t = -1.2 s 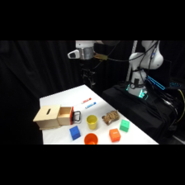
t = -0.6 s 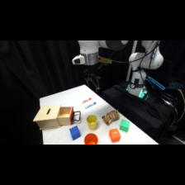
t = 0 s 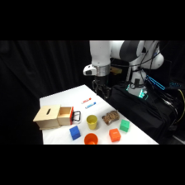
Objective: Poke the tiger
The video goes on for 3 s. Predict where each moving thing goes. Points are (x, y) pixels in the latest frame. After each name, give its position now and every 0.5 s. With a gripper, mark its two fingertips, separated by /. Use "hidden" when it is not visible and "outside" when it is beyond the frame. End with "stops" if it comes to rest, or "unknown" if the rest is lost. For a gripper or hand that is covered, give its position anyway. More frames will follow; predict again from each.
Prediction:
black robot gripper: (97, 95)/(105, 99) (103, 104)/(106, 106) (107, 112)/(108, 112) (109, 118)/(110, 118) (111, 119)/(112, 119) (111, 111)/(112, 111) (109, 102)/(109, 103)

